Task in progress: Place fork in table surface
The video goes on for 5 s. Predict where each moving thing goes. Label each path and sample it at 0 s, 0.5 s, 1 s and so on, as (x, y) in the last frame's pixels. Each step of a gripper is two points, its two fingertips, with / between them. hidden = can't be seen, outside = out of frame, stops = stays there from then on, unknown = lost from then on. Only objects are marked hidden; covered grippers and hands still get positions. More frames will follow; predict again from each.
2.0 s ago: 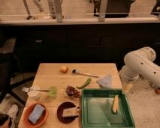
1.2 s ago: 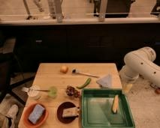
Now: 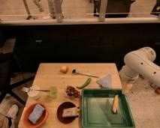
robot's right gripper: (124, 93)/(119, 75) (121, 93)/(117, 75) (117, 93)/(113, 75) (117, 93)/(113, 75) (111, 93)/(107, 74) (96, 94)/(95, 76) (89, 95)/(87, 77) (89, 95)/(86, 77) (85, 95)/(83, 77) (71, 94)/(70, 76) (60, 92)/(61, 75)

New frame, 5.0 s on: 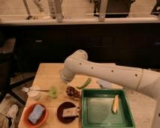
robot's right gripper: (60, 92)/(61, 75) (52, 93)/(52, 76) (52, 93)/(52, 75) (48, 94)/(48, 76) (43, 95)/(44, 78) (42, 98)/(43, 81) (42, 98)/(43, 82) (43, 98)/(44, 82) (43, 99)/(44, 83) (42, 100)/(42, 83) (41, 98)/(41, 86)

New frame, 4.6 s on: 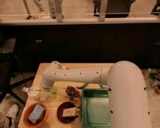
silver fork: (36, 90) (35, 91) (36, 92) (37, 92) (38, 91) (38, 89) (39, 87) (39, 84) (41, 80) (42, 77) (43, 74)
white paper cup: (34, 93) (33, 93) (32, 93) (31, 92) (31, 92) (31, 92) (30, 93) stops
robot's right gripper: (41, 100)/(42, 84) (41, 97)/(41, 87) (41, 94)/(40, 90) (40, 94)/(40, 90) (41, 93)/(41, 88) (42, 91)/(42, 86) (42, 88)/(42, 84) (41, 85)/(41, 81) (42, 82)/(42, 78) (43, 78)/(44, 74) (42, 76)/(43, 72)

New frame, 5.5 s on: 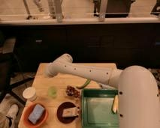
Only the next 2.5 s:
silver fork: (43, 74) (44, 74) (46, 73) (48, 75) (50, 76) (51, 76)
robot's right gripper: (42, 77)/(43, 72) (42, 77)/(42, 72) (46, 75)/(47, 71) (48, 77)/(50, 73) (52, 78)/(53, 75) (53, 78)/(55, 74)

